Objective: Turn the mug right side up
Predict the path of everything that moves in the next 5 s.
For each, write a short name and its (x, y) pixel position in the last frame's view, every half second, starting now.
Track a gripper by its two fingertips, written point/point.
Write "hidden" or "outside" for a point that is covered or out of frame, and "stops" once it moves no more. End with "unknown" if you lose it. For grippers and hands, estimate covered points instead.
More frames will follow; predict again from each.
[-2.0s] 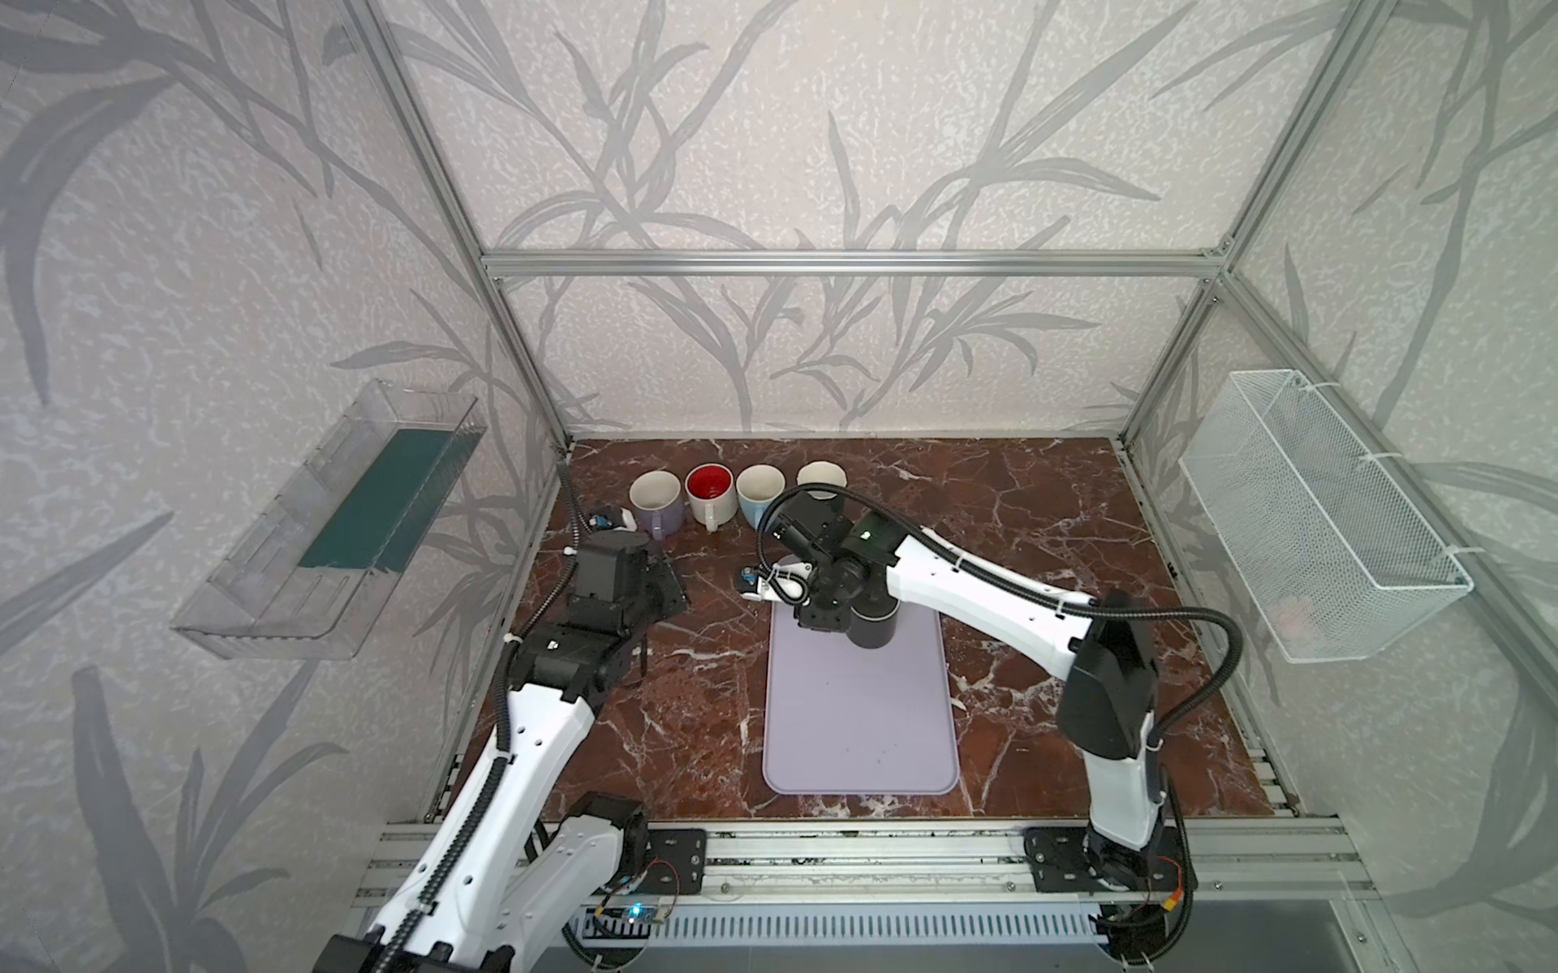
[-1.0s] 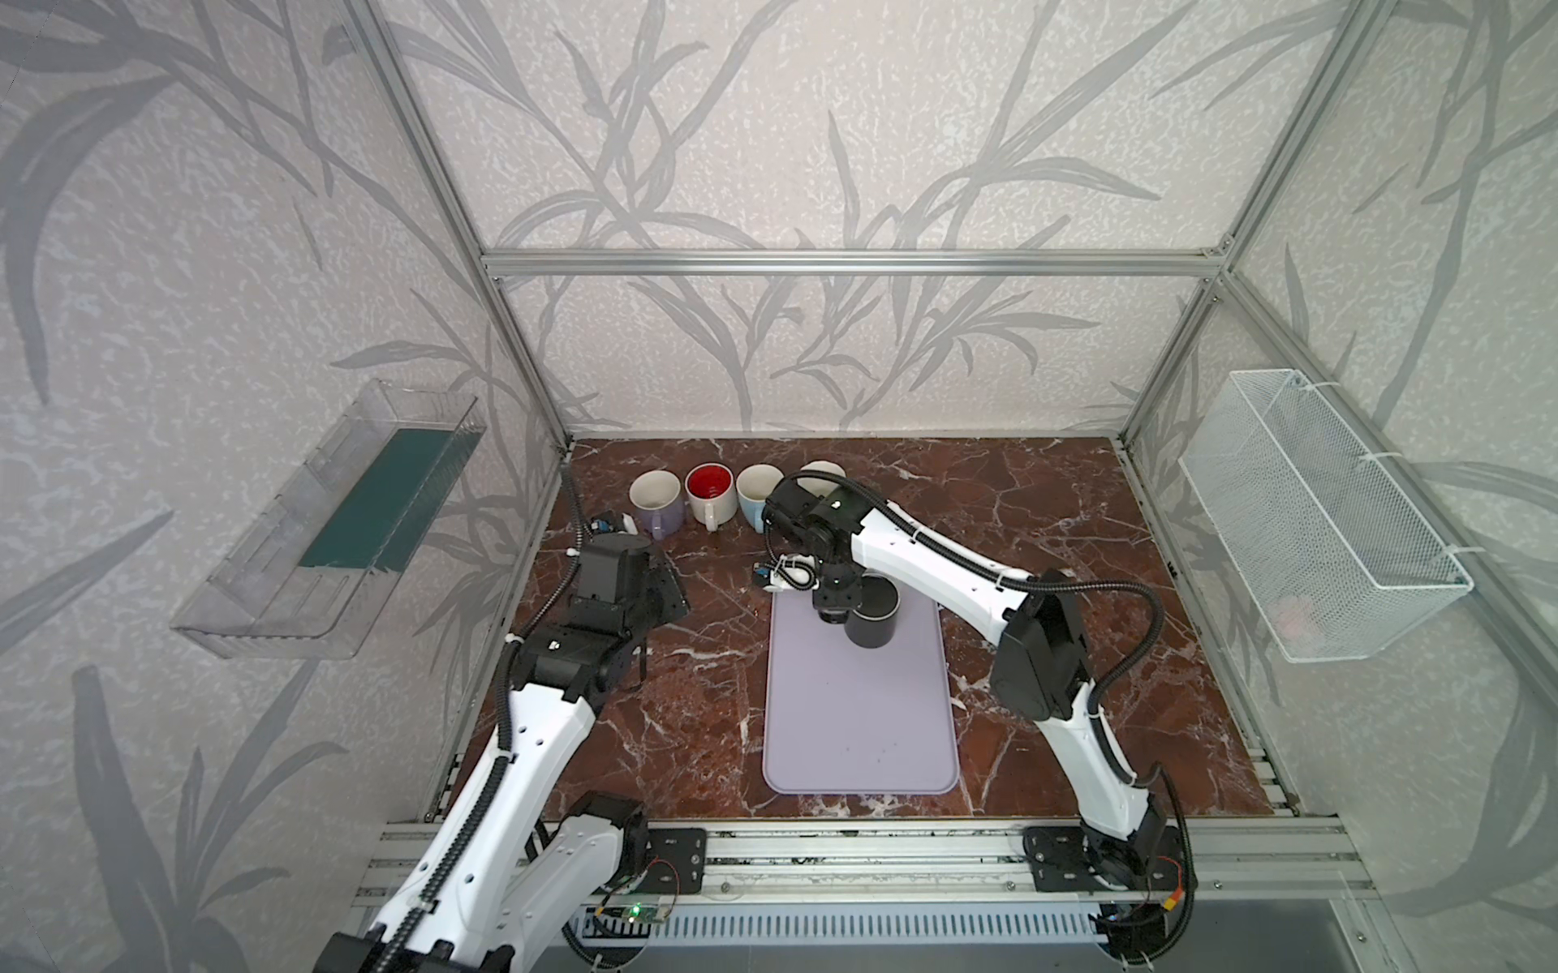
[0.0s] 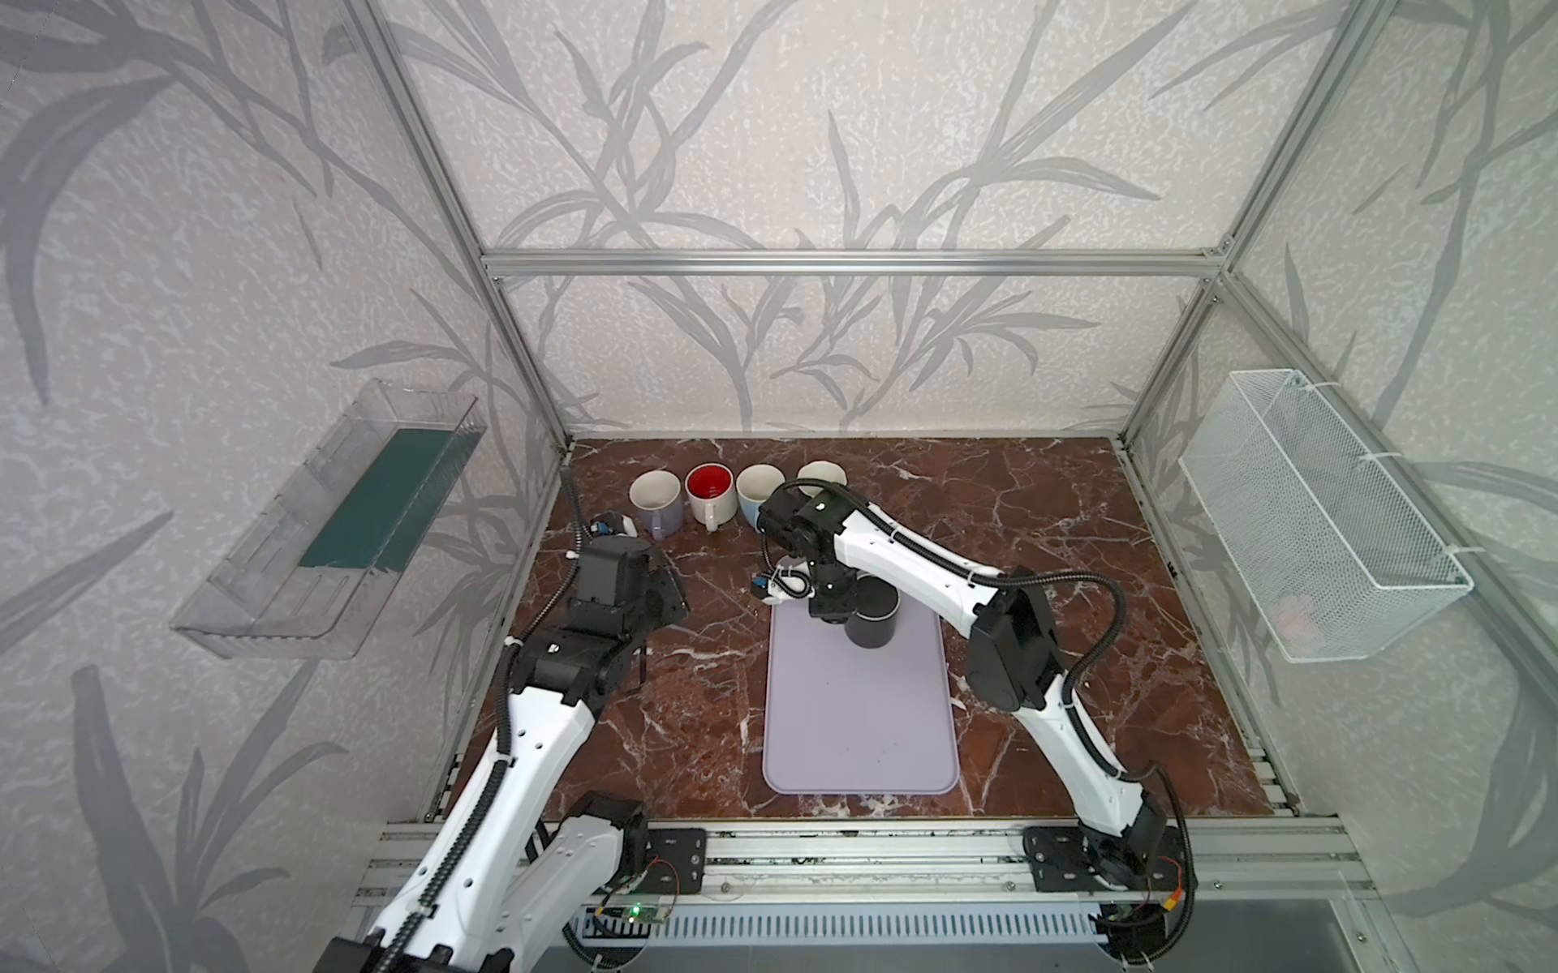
black mug: (869, 613) (869, 611) (869, 608) (862, 608) (851, 602) (836, 577) (830, 578) stops
robot's left gripper: (654, 585)/(676, 577) (655, 586)/(677, 578) (672, 572)/(693, 564) (698, 578)/(716, 569) (754, 610)/(766, 595) (789, 603)/(797, 585) (799, 597)/(804, 575) stops

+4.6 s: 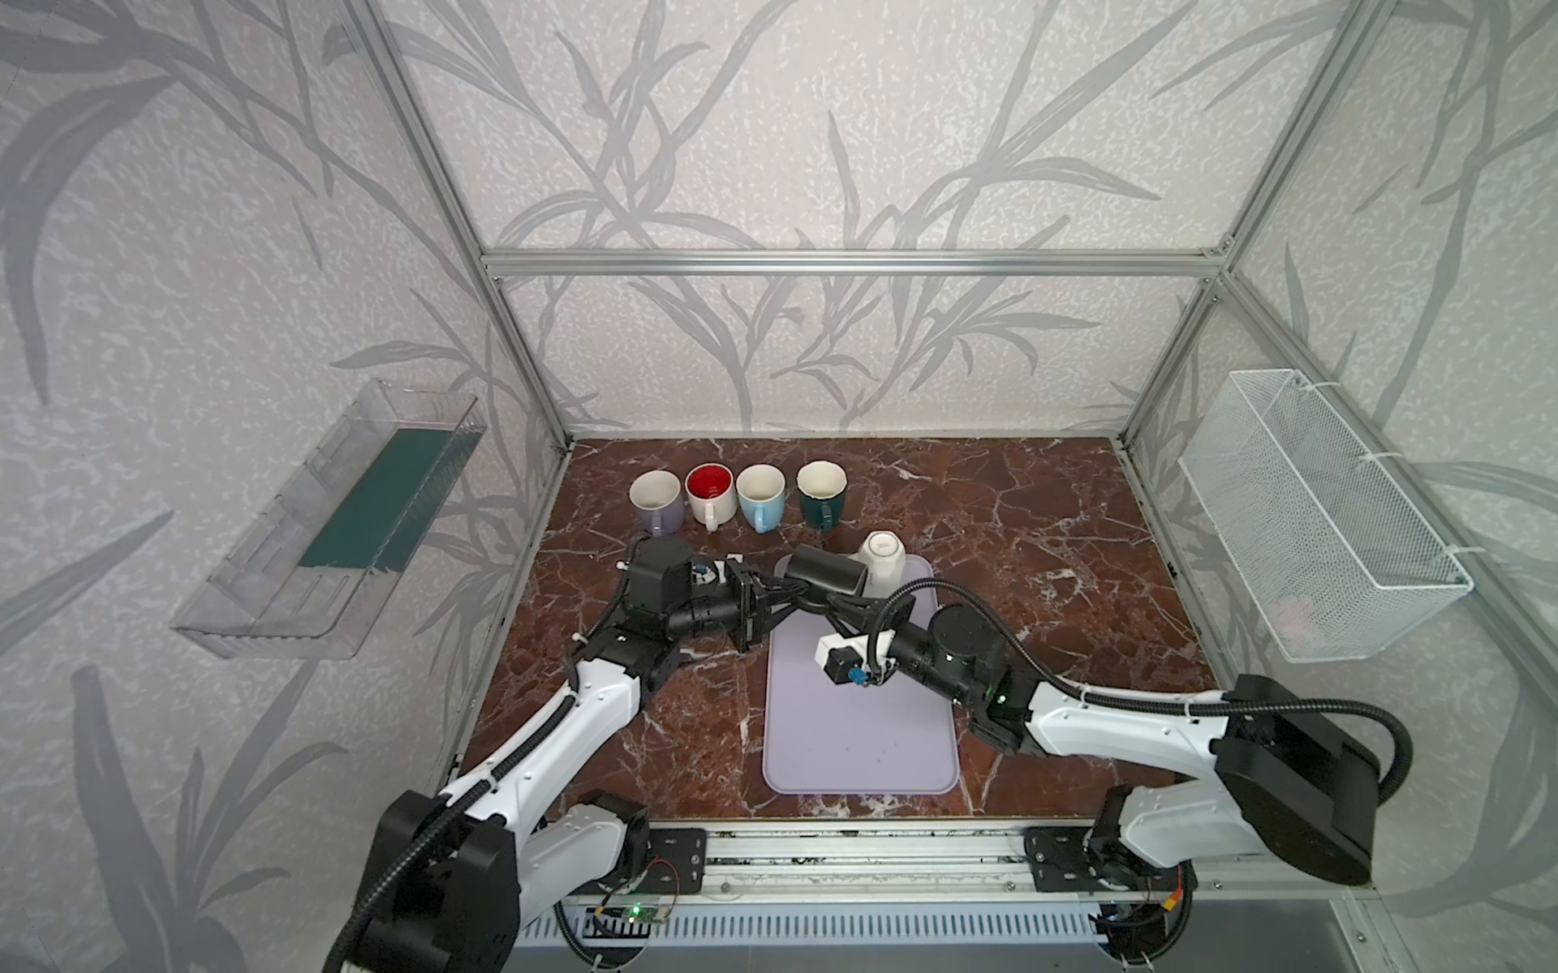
black mug: (825, 577) (820, 574) (820, 572) (807, 579) (785, 591) (777, 572) (806, 518) (859, 493) (893, 477) hidden (949, 501)
robot's left gripper: (807, 597)/(807, 589) (804, 592)/(805, 584) (801, 590)/(803, 583) (791, 604)/(795, 598) (771, 605)/(777, 601) (767, 590)/(774, 588) (797, 532)/(805, 532) (851, 504)/(859, 504) (915, 489)/(924, 490) (950, 517)/(958, 517) (959, 520)/(966, 520)
robot's right gripper: (824, 608)/(827, 598) (821, 605)/(824, 595) (819, 612)/(826, 593) (840, 600)/(849, 580) (857, 591)/(869, 572) (882, 574)/(897, 558) (917, 556)/(934, 543) (995, 516)/(1017, 509) (1033, 519)/(1054, 517) (1084, 535)/(1103, 537) (1089, 547)/(1108, 548)

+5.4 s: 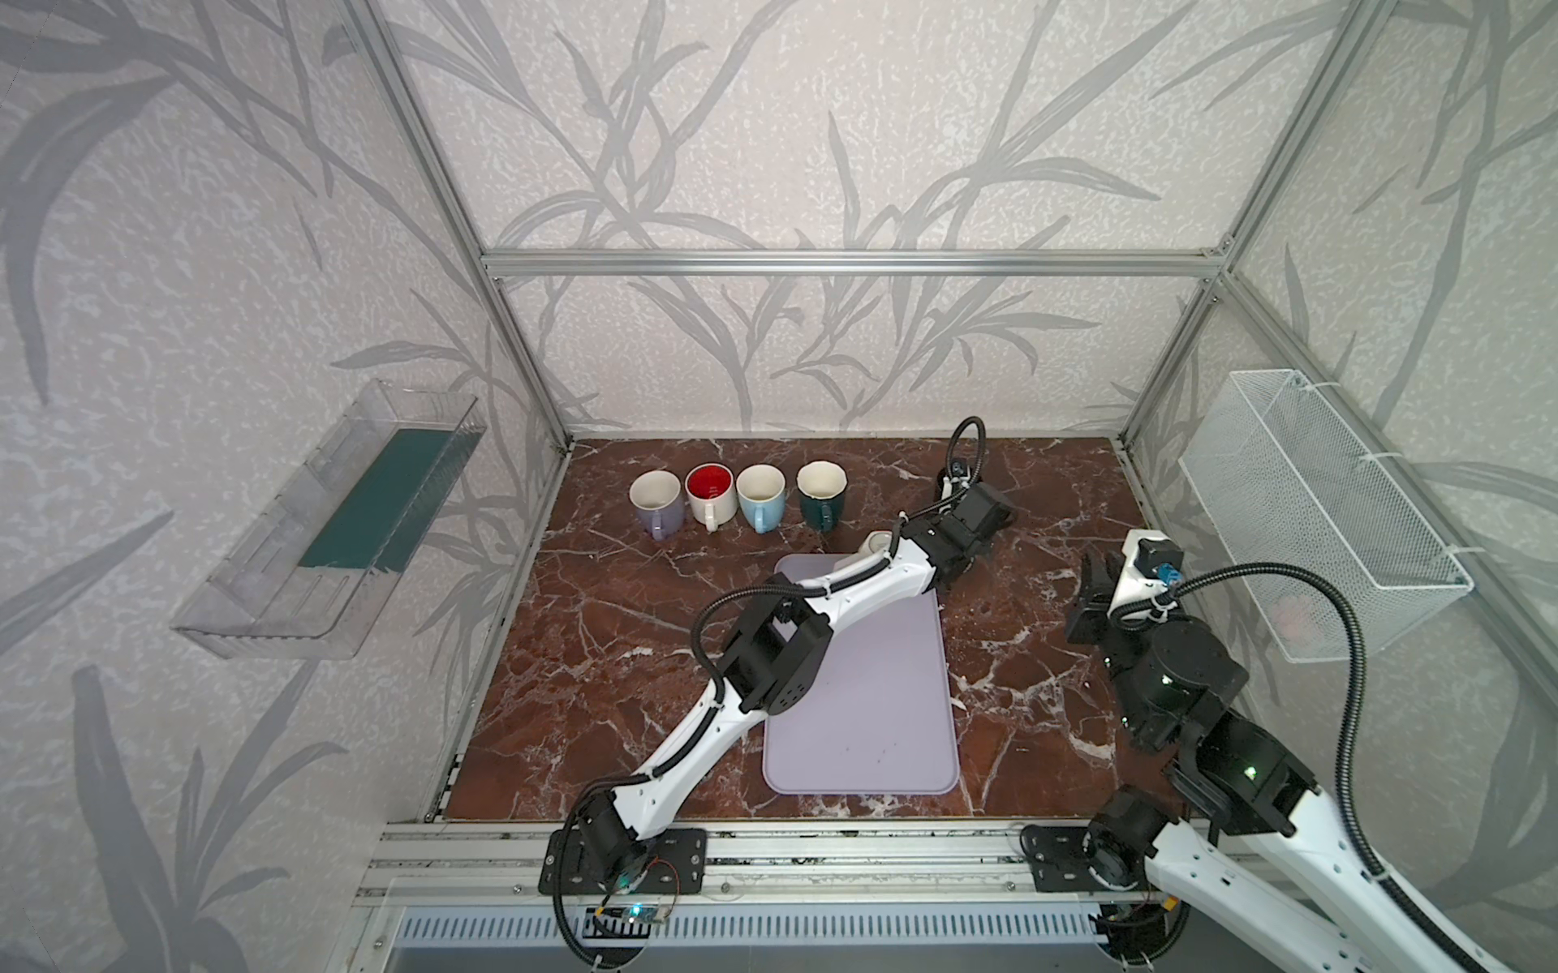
robot's left gripper: (961, 515)/(968, 515) (958, 513)/(965, 513) (954, 518)/(961, 518) (954, 519)/(961, 519) (948, 514)/(964, 515) (946, 504)/(972, 506) (883, 496)/(912, 496) (717, 534)/(748, 527) (700, 549)/(732, 541) (689, 552)/(721, 543) (685, 555)/(717, 545)
robot's right gripper: (1086, 552)/(1106, 553) (1083, 553)/(1103, 554) (1080, 555)/(1100, 555) (1079, 555)/(1100, 556) (1079, 555)/(1100, 556) (1074, 555)/(1099, 556) (1016, 527)/(1054, 517) (887, 518)/(908, 487) (836, 569)/(843, 535) (844, 582)/(847, 548) (849, 581)/(850, 547)

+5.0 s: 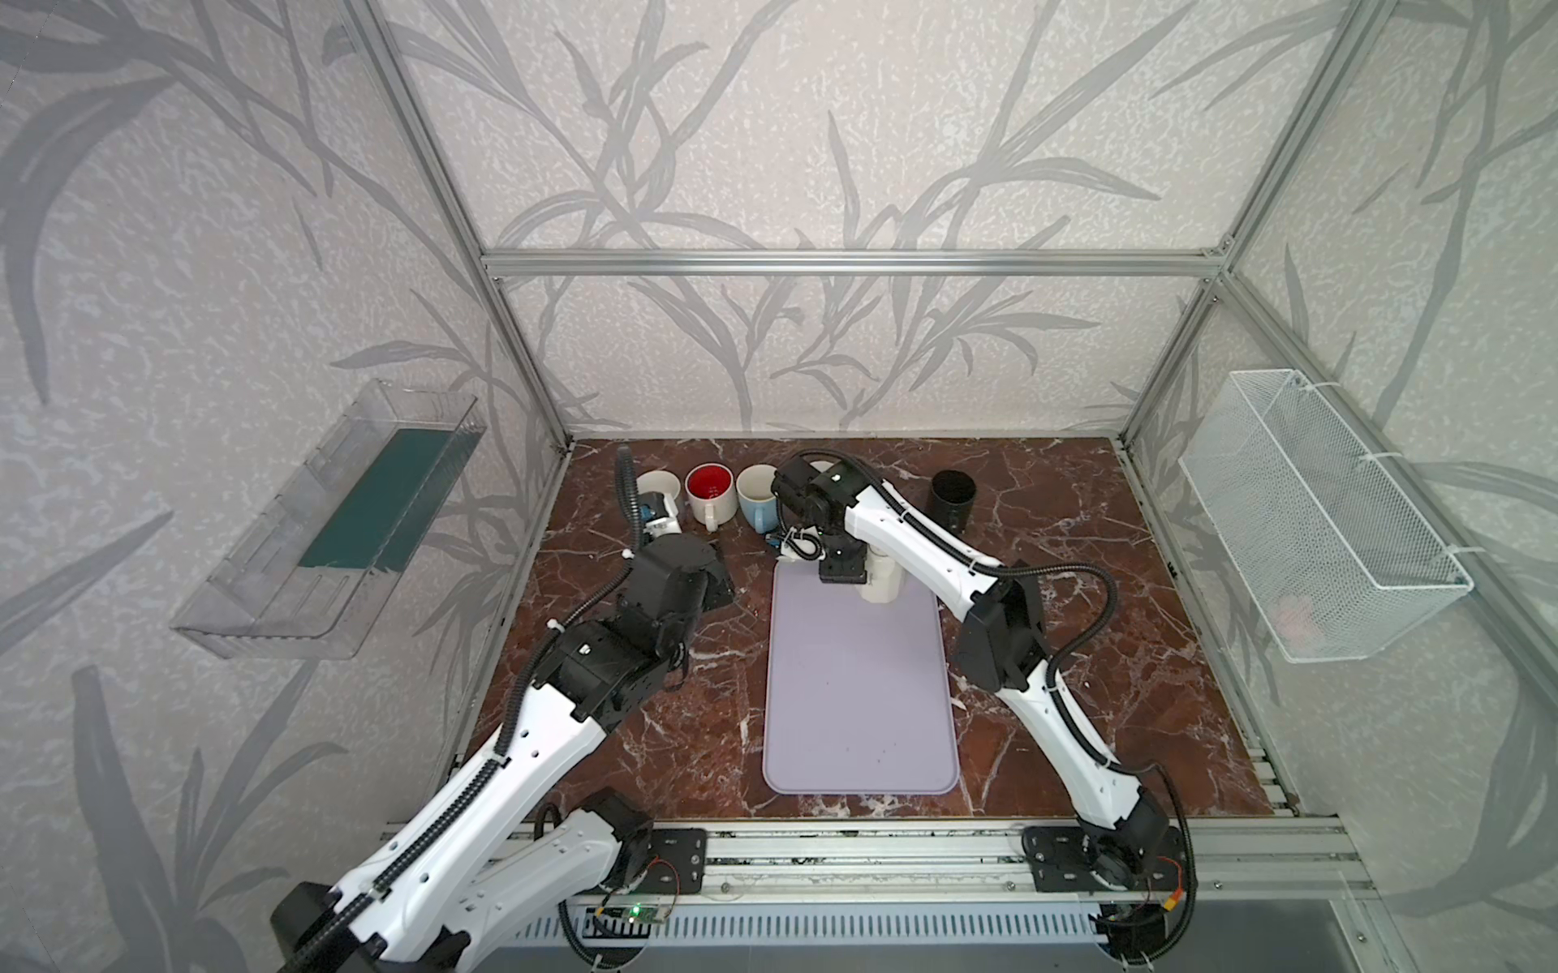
cream white mug: (876, 567) (876, 567) (876, 567) (876, 568) (875, 573) (861, 584) (848, 591) (857, 578) (860, 583) (860, 585) (848, 578)
robot's left gripper: (685, 554)/(717, 545) (686, 555)/(718, 546) (685, 555)/(717, 546) (683, 555)/(716, 545) (684, 555)/(716, 545) (687, 555)/(719, 546) (686, 556)/(718, 547) (701, 548)/(731, 539) (743, 545)/(768, 535) stops
robot's right gripper: (849, 582)/(850, 547) (848, 577)/(847, 549) (849, 575)/(847, 551) (849, 567)/(848, 552) (848, 564)/(847, 556) (845, 560)/(845, 555) (842, 558)/(842, 555) (869, 543)/(871, 541) (894, 573)/(897, 572) (899, 584)/(901, 585) (878, 583)/(880, 584)

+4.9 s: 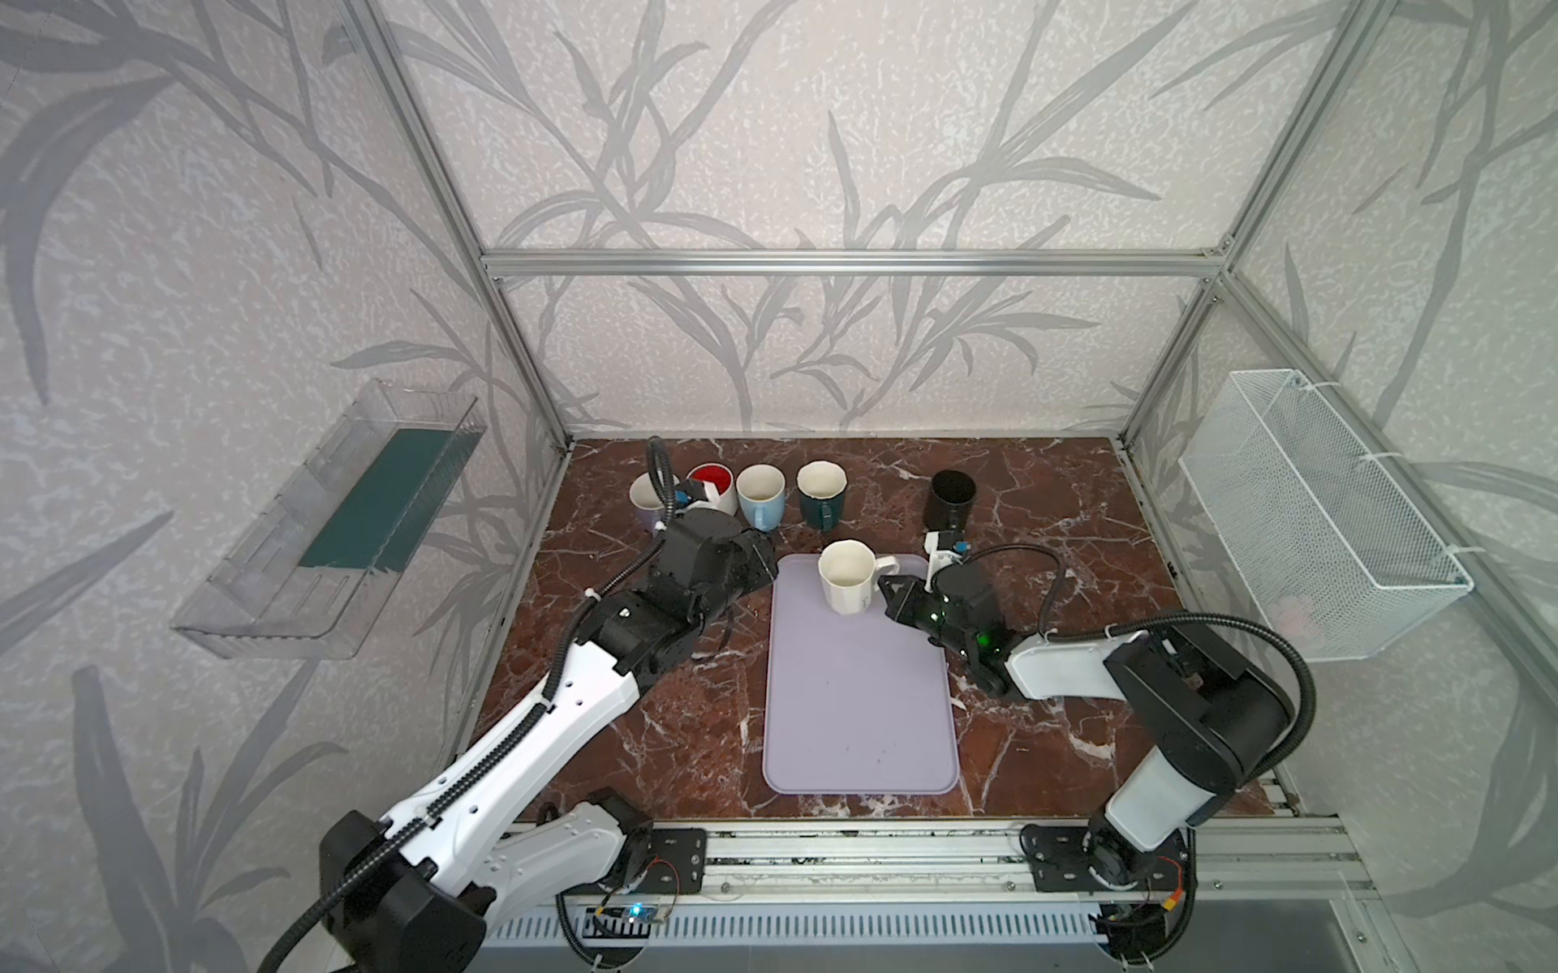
robot's left gripper: (750, 548)/(772, 538) (742, 550)/(765, 540) (741, 551)/(764, 540) (741, 552)/(764, 542) (740, 552)/(763, 542) (739, 551)/(762, 541) (737, 553)/(761, 542) (774, 571)/(799, 566) (792, 584)/(817, 581) (797, 590)/(821, 588) (812, 645)/(835, 653)
robot's right gripper: (881, 579)/(882, 580) (872, 589)/(874, 590) (863, 586)/(873, 589) (867, 587)/(880, 589) (887, 595)/(903, 594) (903, 536)/(917, 532) (875, 541)/(882, 538) (874, 562)/(879, 559) (880, 588)/(885, 584) (875, 609)/(887, 601) (868, 625)/(890, 611)

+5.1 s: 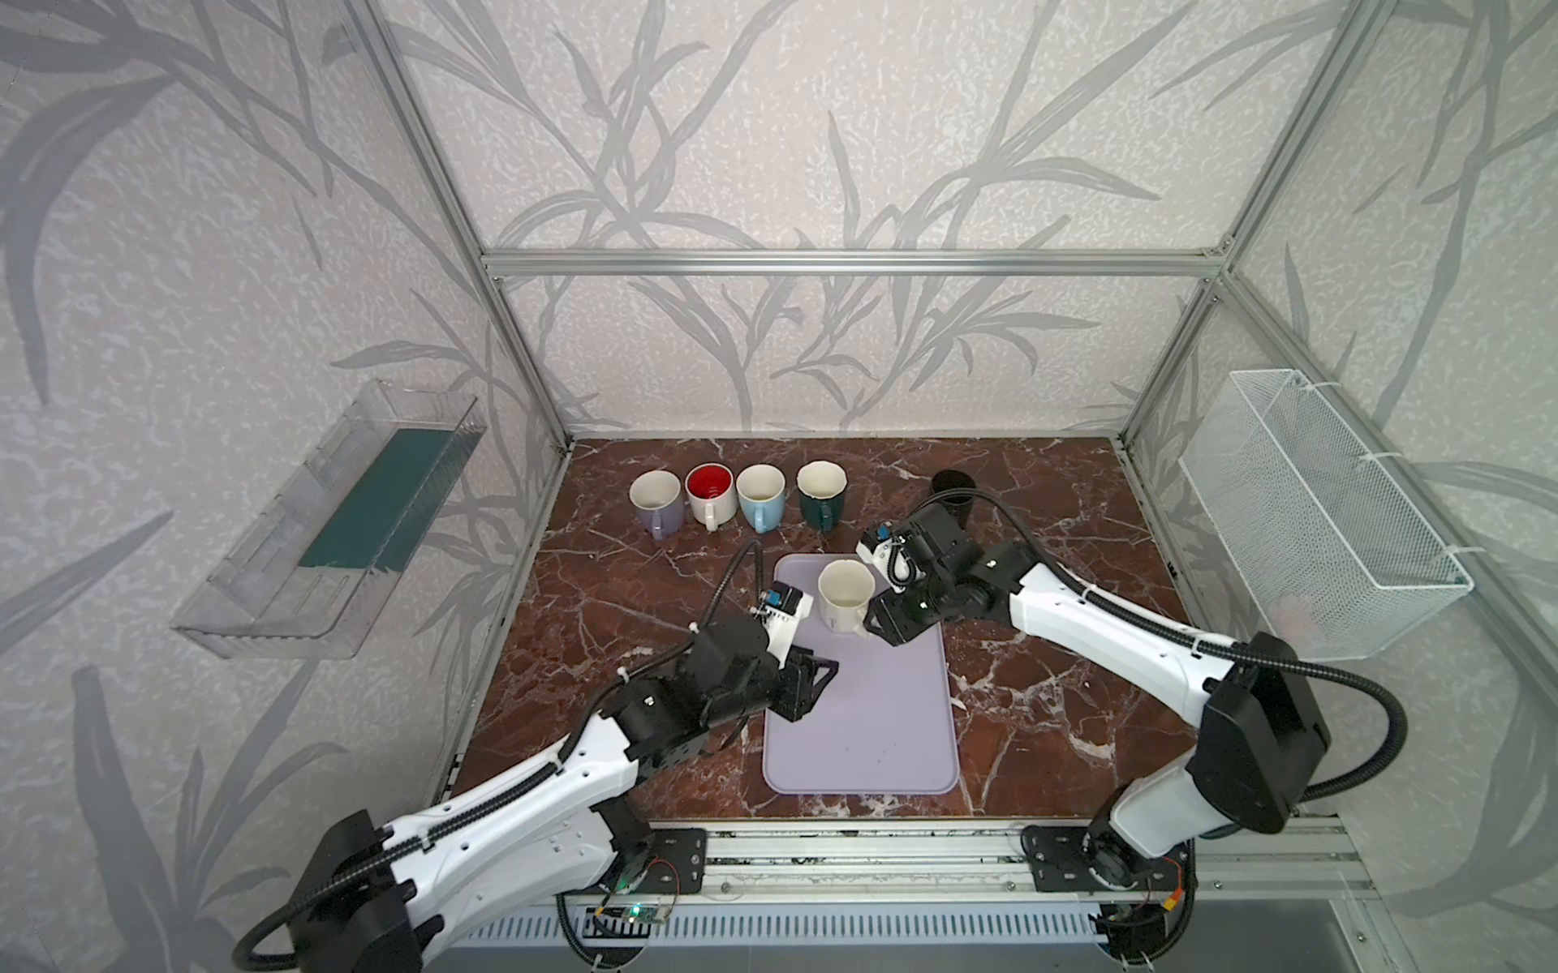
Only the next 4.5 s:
cream white mug: (847, 596) (845, 596) (847, 594) (859, 574) (886, 501) stops
robot's left gripper: (813, 654)/(835, 665) (807, 654)/(830, 667) (812, 646)/(835, 660) (802, 644)/(826, 658) (802, 640)/(826, 653) (803, 637)/(827, 650) (804, 639)/(827, 653) (803, 640)/(827, 654) (801, 634)/(827, 648) (785, 586)/(821, 598)
robot's right gripper: (866, 627)/(888, 613) (857, 635)/(874, 624) (864, 626)/(871, 622) (878, 603)/(885, 599) (898, 532)/(906, 529) (893, 513)/(900, 511) (890, 511)/(897, 509) (889, 514)/(897, 512) (881, 511)/(900, 508) (893, 485)/(923, 479)

